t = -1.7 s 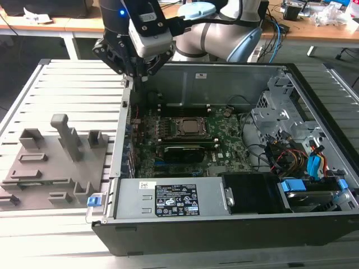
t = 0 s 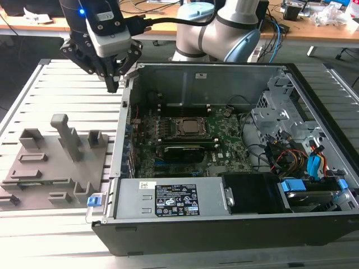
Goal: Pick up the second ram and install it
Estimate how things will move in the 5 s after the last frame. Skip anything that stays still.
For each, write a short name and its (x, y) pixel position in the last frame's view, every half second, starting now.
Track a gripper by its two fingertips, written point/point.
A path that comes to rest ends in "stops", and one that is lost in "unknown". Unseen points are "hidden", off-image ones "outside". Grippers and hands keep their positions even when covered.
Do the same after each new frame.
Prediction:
black two-finger robot gripper: (110, 92)/(114, 92) (104, 92)/(108, 92) (97, 92)/(101, 92) (89, 92)/(93, 92) (80, 92)/(85, 92) (69, 92)/(74, 92) (58, 92)/(63, 92) (52, 92)/(57, 92) (46, 92)/(51, 92) (39, 92)/(44, 92) (33, 92)/(37, 92)

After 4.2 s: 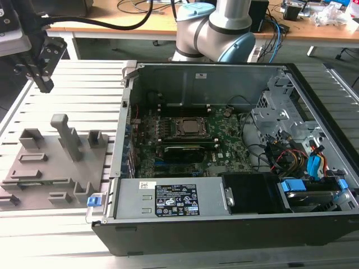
black two-finger robot gripper: (44, 92)/(48, 92) (37, 92)/(41, 92) (30, 92)/(35, 92) (25, 92)/(29, 92) (20, 92)/(24, 92) (15, 92)/(19, 92) (10, 93)/(14, 93) (6, 95)/(10, 95) (4, 101)/(7, 100) (1, 106)/(4, 106) (0, 110)/(2, 109)

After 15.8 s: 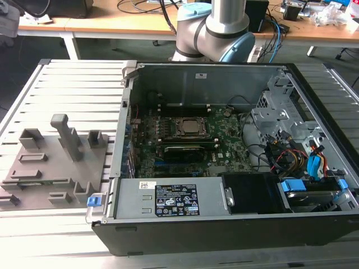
black two-finger robot gripper: outside outside outside outside outside outside (0, 121)/(6, 110) (0, 123)/(8, 112) (0, 125)/(9, 113) (1, 127)/(10, 115) (2, 128)/(11, 116)

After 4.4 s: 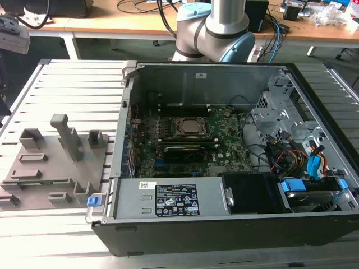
black two-finger robot gripper: (1, 127)/(10, 114) (2, 128)/(11, 116) (3, 130)/(12, 117) (3, 131)/(12, 118) (4, 133)/(14, 120) (6, 135)/(15, 122) (7, 137)/(17, 124) (8, 139)/(18, 126) (10, 140)/(19, 127) (12, 143)/(21, 130) (13, 145)/(22, 132)

